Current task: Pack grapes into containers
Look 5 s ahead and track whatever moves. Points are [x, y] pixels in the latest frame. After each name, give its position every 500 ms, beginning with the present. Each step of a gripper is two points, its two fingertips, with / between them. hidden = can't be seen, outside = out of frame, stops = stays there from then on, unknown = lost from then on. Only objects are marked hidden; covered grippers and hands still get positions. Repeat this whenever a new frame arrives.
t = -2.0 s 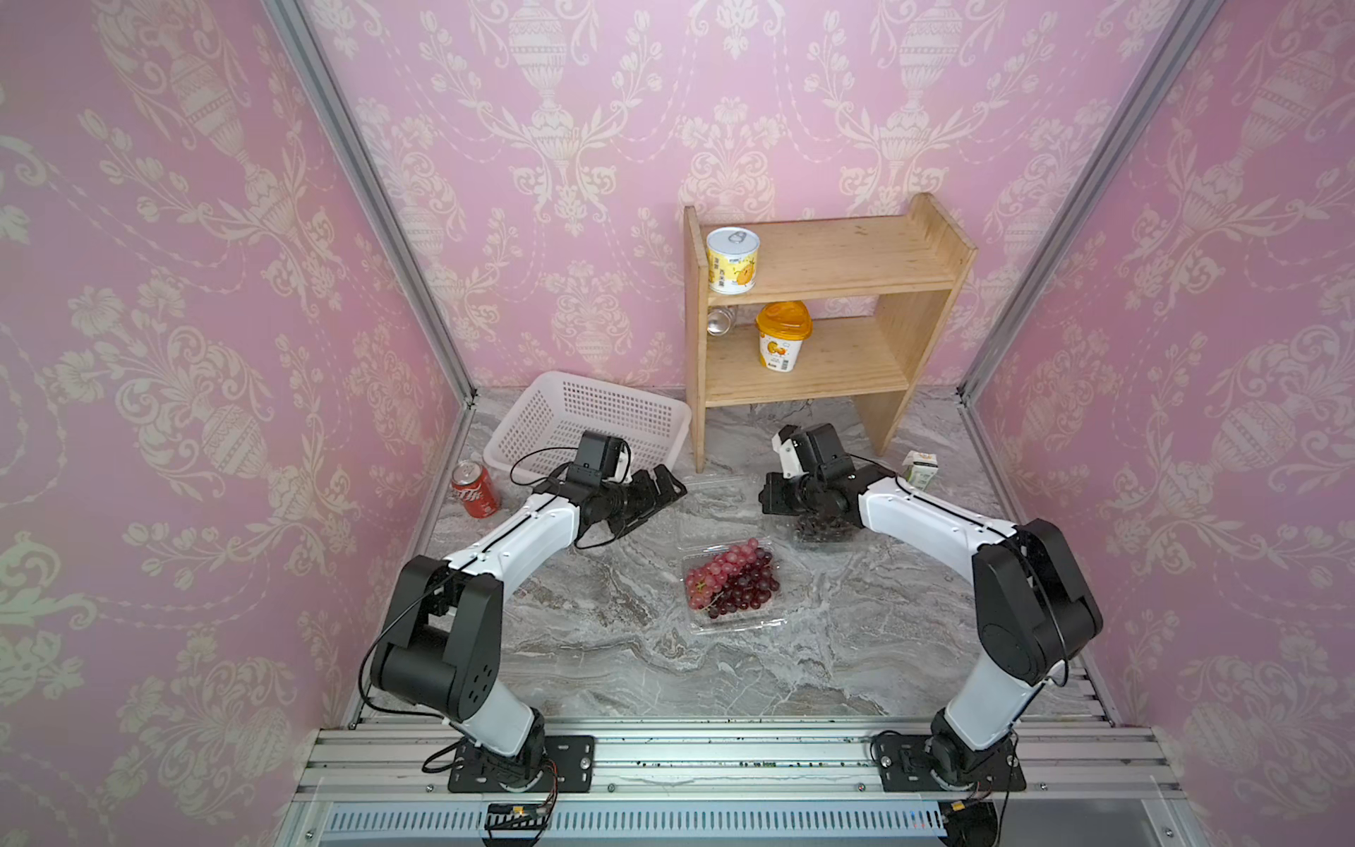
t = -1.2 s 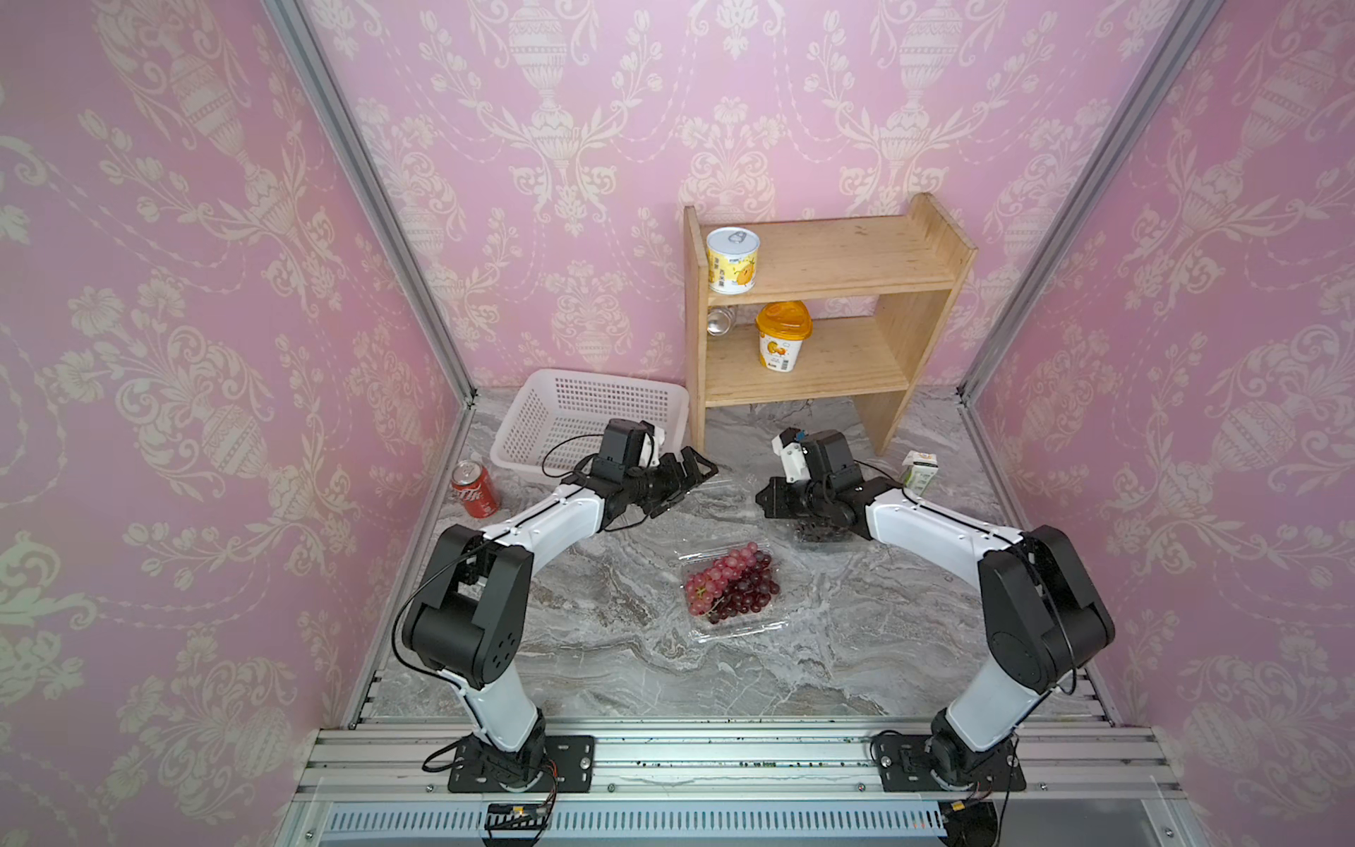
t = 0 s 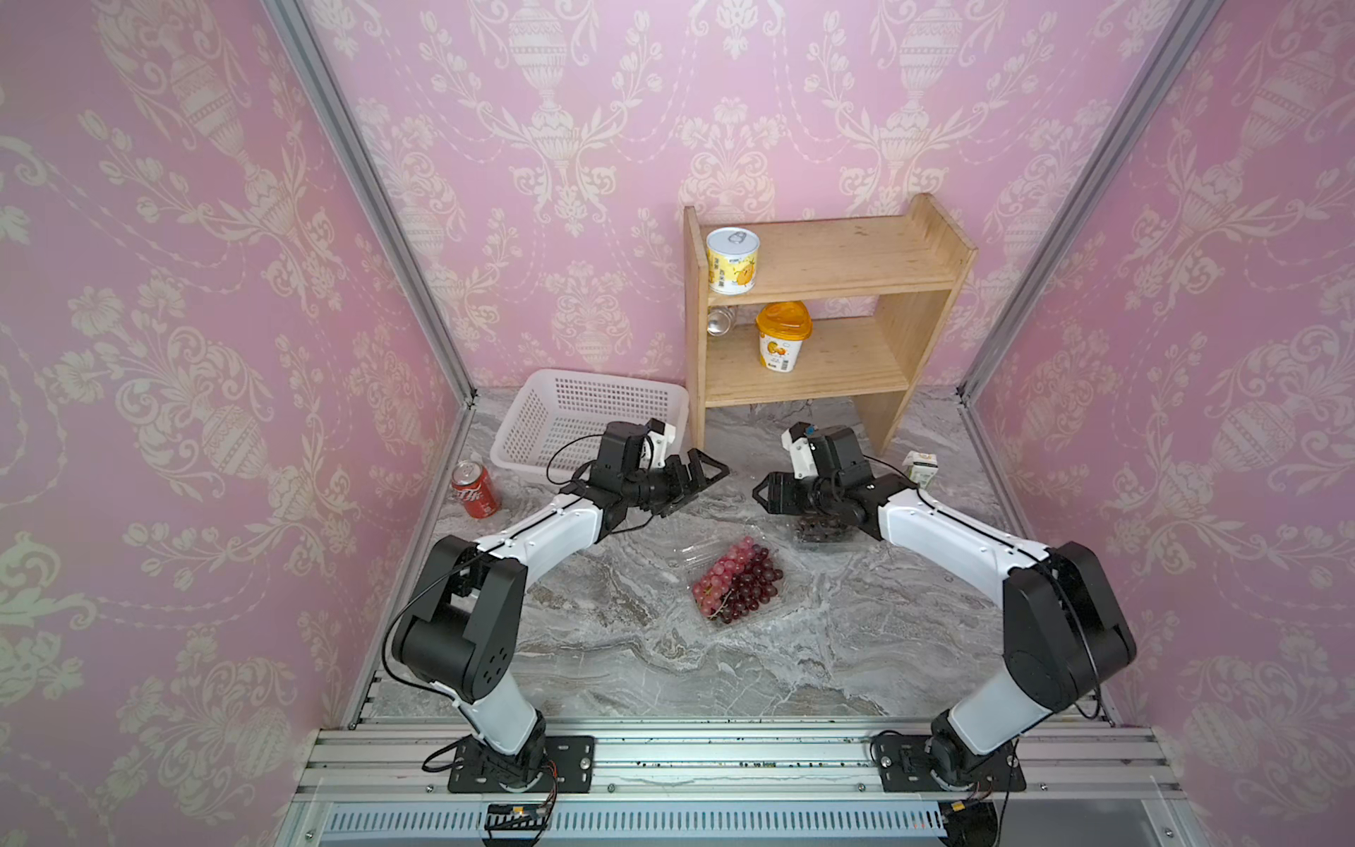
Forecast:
clear container of red grapes: [735, 582] [735, 583] [737, 584] [735, 584] [724, 583] [713, 583] [709, 583] [708, 584] [707, 584] [700, 581] [694, 579]
robot's left gripper: [699, 493]/[728, 471] [720, 507]/[750, 490] [735, 557]/[767, 540] [746, 558]/[777, 541] [743, 561]/[775, 545] [722, 553]/[755, 535] [716, 559]/[750, 542] stops
robot's right gripper: [754, 492]/[779, 494] [798, 522]/[840, 533] [799, 586]/[834, 610] [802, 592]/[832, 619] [777, 592]/[798, 607] [748, 581]/[765, 591] [766, 558]/[784, 571] [769, 571]/[779, 578] [764, 578]/[772, 584] [757, 579]/[762, 583] [749, 581]/[752, 584]

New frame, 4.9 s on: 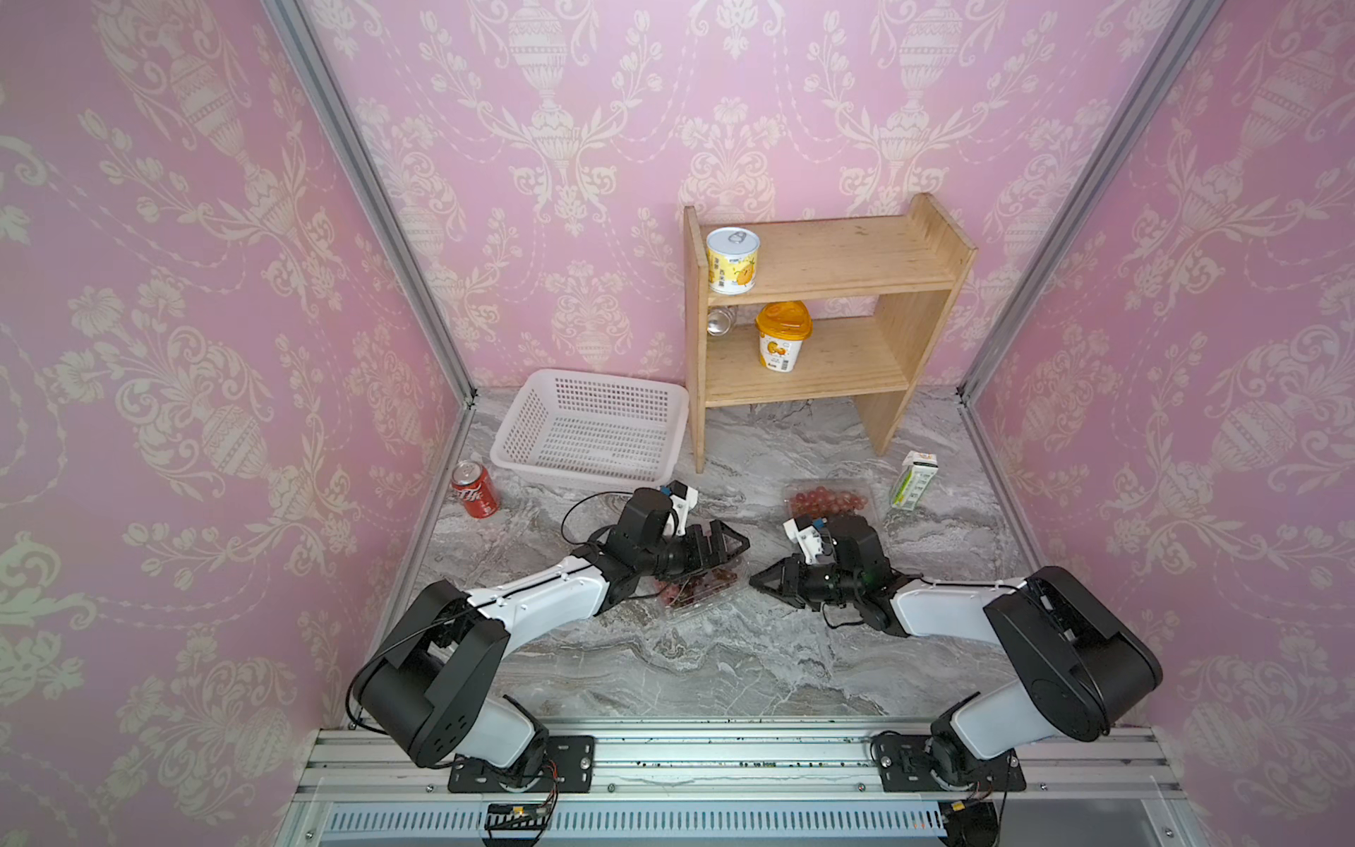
clear container of red grapes: [694, 578] [690, 580] [684, 580] [684, 572] [682, 574] [714, 557] [726, 553] stops
robot's left gripper: [713, 561]/[748, 545] [712, 563]/[747, 547] [698, 550]/[737, 538] [629, 574]/[668, 553] [629, 598]/[663, 569] [673, 541]/[704, 514] [629, 532]/[654, 506] [649, 582]/[666, 559] [668, 576]/[679, 560] stops
robot's right gripper: [750, 582]/[754, 585] [745, 579]/[747, 581] [745, 576]/[750, 580] [731, 555]/[761, 559] [701, 556]/[739, 553] [704, 555]/[744, 551] [706, 543]/[745, 538] [676, 519]/[715, 517] stops

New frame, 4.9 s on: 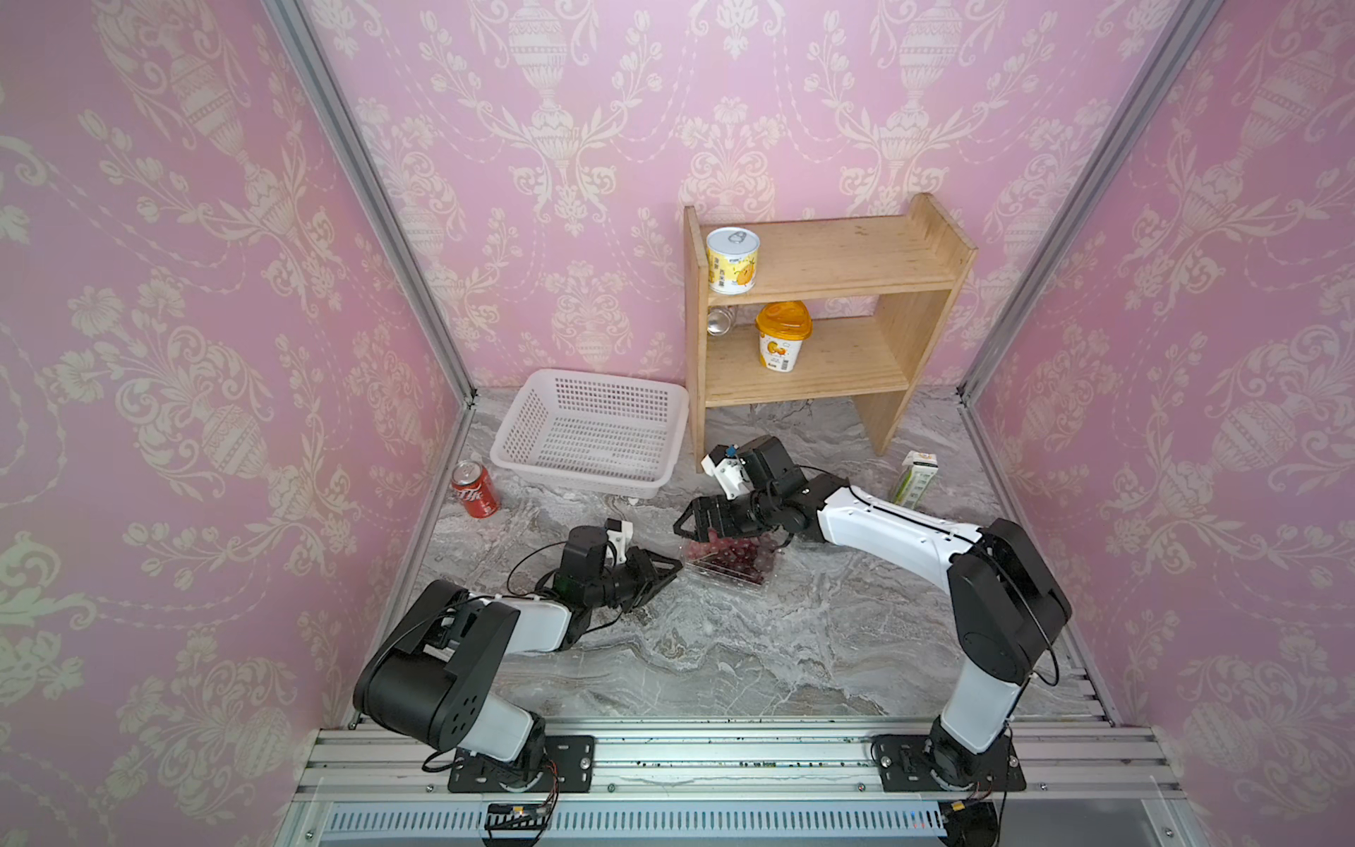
robot's left gripper: [676, 575]/[682, 566] [677, 566]/[681, 559] [679, 562]/[682, 556] [682, 559]/[683, 556] [684, 561]/[687, 556] [685, 557]/[686, 554] [688, 555]/[689, 553] [682, 563]/[688, 555] [642, 548]/[660, 533] [512, 496]/[564, 475] [491, 549]/[545, 532]
robot's right gripper: [675, 529]/[712, 526] [675, 530]/[713, 528] [675, 529]/[712, 526] [675, 529]/[712, 526] [675, 531]/[712, 528] [675, 531]/[712, 528] [675, 531]/[712, 528] [675, 533]/[713, 530] [680, 523]/[719, 519] [837, 452]/[898, 455] [883, 508]/[943, 510]

